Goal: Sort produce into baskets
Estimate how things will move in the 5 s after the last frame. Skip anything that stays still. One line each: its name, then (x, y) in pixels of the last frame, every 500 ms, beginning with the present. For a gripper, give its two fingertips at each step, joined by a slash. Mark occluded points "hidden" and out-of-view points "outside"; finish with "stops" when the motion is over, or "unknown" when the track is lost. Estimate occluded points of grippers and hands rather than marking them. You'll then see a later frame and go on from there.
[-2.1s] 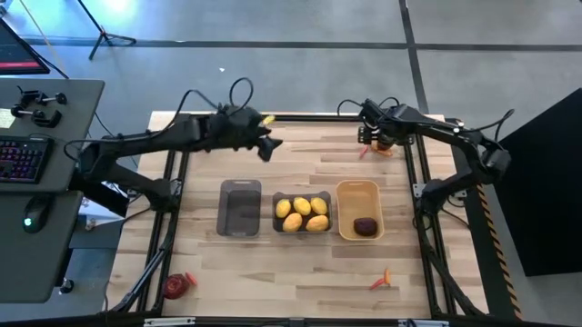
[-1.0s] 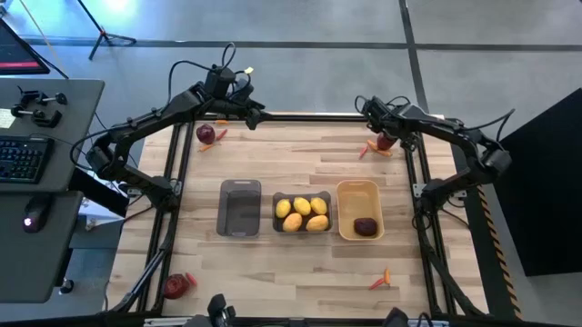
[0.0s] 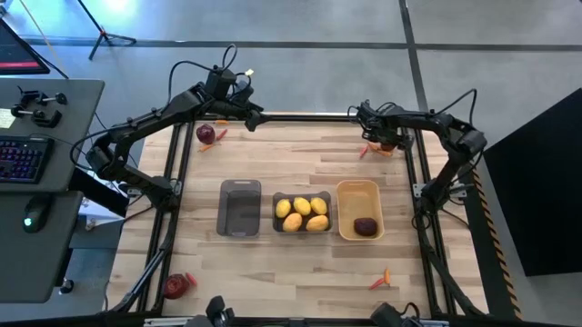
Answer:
purple onion: (385, 141) hidden hidden hidden hidden (356, 210) stops
robot's left gripper: (263, 111)/(270, 119) (253, 96)/(259, 109) (253, 110)/(259, 121) (272, 134)/(279, 145) (274, 168)/(282, 180) (260, 162)/(267, 174) (246, 180)/(253, 193) (180, 246)/(191, 260) (170, 267)/(177, 285) (170, 268)/(177, 287) (169, 271)/(177, 293)
robot's right gripper: (381, 141)/(398, 146) (369, 125)/(384, 125) (351, 184)/(366, 179) (362, 210)/(375, 199) (361, 206)/(373, 194) (358, 209)/(374, 196) (339, 194)/(352, 185) (334, 192)/(349, 182) stops

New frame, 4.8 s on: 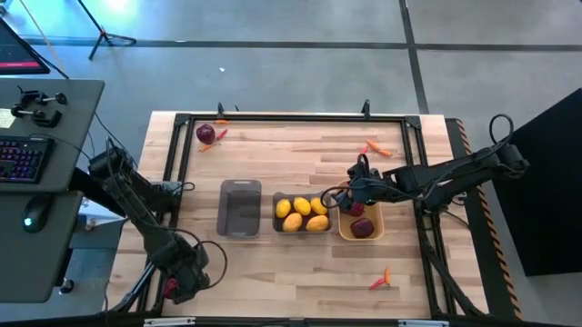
purple onion: (354, 207) (354, 207) (354, 207) (353, 207) (352, 206) (352, 206) (352, 206) (353, 205) (355, 200) (357, 195) (357, 195)
red onion: (176, 286) (176, 286) (176, 292) (199, 268) (254, 215) (329, 203) (337, 200) (351, 221) stops
robot's left gripper: (172, 269)/(178, 291) (165, 274)/(173, 296) (171, 281)/(179, 303) (175, 280)/(180, 300) (237, 201)/(246, 215) (328, 198)/(332, 215) (336, 194)/(342, 209) (354, 208)/(356, 228) (329, 186)/(333, 208) (286, 158)/(295, 176) (217, 146)/(238, 152)
robot's right gripper: (332, 194)/(347, 183) (332, 192)/(348, 181) (332, 192)/(348, 180) (335, 197)/(350, 185) (338, 184)/(348, 171) (351, 163)/(362, 151) (352, 159)/(364, 149) (351, 157)/(365, 147) (351, 159)/(365, 149) (353, 175)/(368, 168) (342, 179)/(359, 170)

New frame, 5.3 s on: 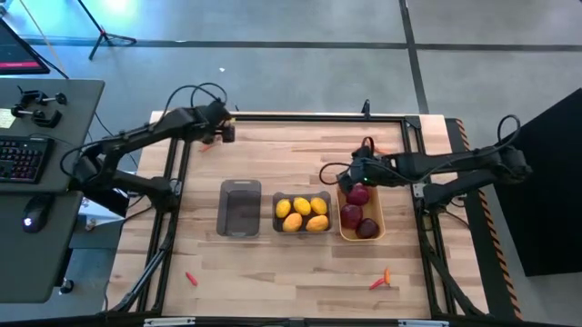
purple onion: (206, 134) (206, 134) hidden hidden hidden (265, 135) (314, 186) (353, 204) (358, 204) (360, 202) (363, 203)
robot's left gripper: (203, 135)/(225, 136) (193, 132)/(215, 130) (195, 133)/(216, 129) (195, 139)/(214, 132) (202, 134)/(216, 130) (256, 131)/(266, 134) (313, 184)/(319, 194) (355, 199)/(359, 214) (360, 195)/(366, 208) (361, 189)/(367, 207) (349, 198)/(351, 218)
robot's right gripper: (338, 176)/(355, 167) (339, 166)/(357, 158) (340, 163)/(358, 156) (340, 168)/(356, 157) (339, 169)/(355, 158) (351, 138)/(364, 132) (359, 137)/(367, 130) (357, 142)/(365, 131) (355, 139)/(364, 130) (348, 142)/(358, 133) (354, 140)/(363, 131)

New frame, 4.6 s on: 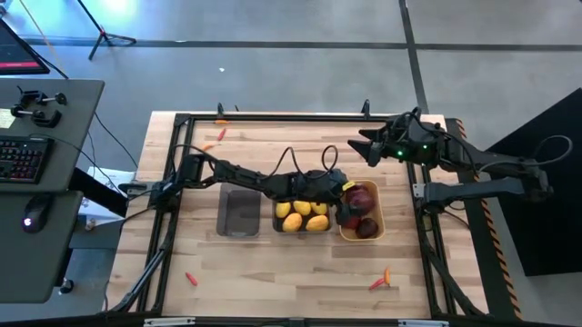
red chili pepper: (364, 152) (364, 152) (364, 152) (364, 152) (364, 152) (364, 152) (363, 152) hidden (275, 180) (263, 186) (245, 194)
robot's left gripper: (361, 190)/(367, 209) (336, 181)/(340, 202) (277, 169)/(285, 183) (258, 150)/(271, 157) (256, 137)/(267, 146) (257, 140)/(266, 150) (257, 142)/(266, 151) (252, 120)/(258, 130) (241, 98)/(237, 108) (249, 114)/(237, 120) (239, 106)/(228, 114)
robot's right gripper: (349, 141)/(359, 132) (358, 142)/(368, 132) (356, 147)/(371, 148) (359, 150)/(377, 157) (355, 146)/(373, 154) (358, 147)/(375, 156) (360, 152)/(369, 156) (351, 147)/(352, 147) (282, 160)/(282, 160) (256, 193)/(256, 192) (242, 188)/(246, 180)

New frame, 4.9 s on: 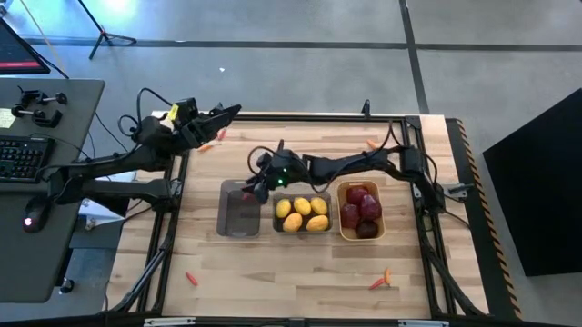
orange chili pepper: (387, 276) (387, 276) (387, 276) hidden hidden hidden hidden hidden hidden (255, 207) (232, 224)
robot's left gripper: (241, 106)/(230, 114) (236, 111)/(226, 120) (241, 117)/(235, 125) (242, 118)/(235, 124) (242, 118)/(235, 124) (242, 119)/(236, 125) (242, 119)/(236, 125) (242, 119)/(236, 125) (243, 119)/(238, 125) (244, 125)/(237, 128) (247, 142)/(235, 142)
robot's right gripper: (242, 189)/(245, 183) (287, 207)/(289, 194) (364, 268)/(376, 259) (381, 277)/(398, 274) (382, 271)/(392, 270) (383, 270)/(390, 269) (381, 274)/(392, 273) (379, 263)/(380, 263) (318, 213)/(319, 213) (254, 199)/(255, 196) (245, 197)/(249, 186)

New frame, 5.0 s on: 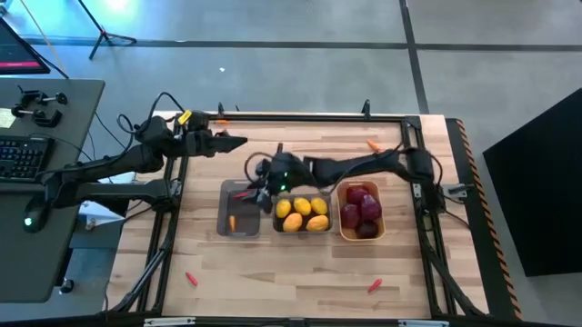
red chili pepper: (191, 279) (191, 279) (191, 279) hidden hidden hidden hidden hidden hidden (246, 204) (246, 204)
robot's left gripper: (247, 140)/(236, 140) (254, 196)/(251, 197) (206, 245)/(209, 271) (197, 262)/(189, 288) (195, 267)/(188, 283) (195, 269)/(190, 279) (195, 277)/(194, 279) (240, 202)/(241, 206) (245, 173)/(253, 184) (252, 138)/(263, 146) (248, 121)/(259, 129)
robot's right gripper: (243, 199)/(246, 188) (305, 176)/(310, 164) (342, 172)/(349, 164) (341, 172)/(348, 165) (341, 172)/(348, 165) (341, 170)/(349, 164) (342, 171)/(349, 164) (343, 170)/(351, 163) (351, 158)/(360, 153) (365, 147)/(377, 145) (366, 147)/(377, 143)

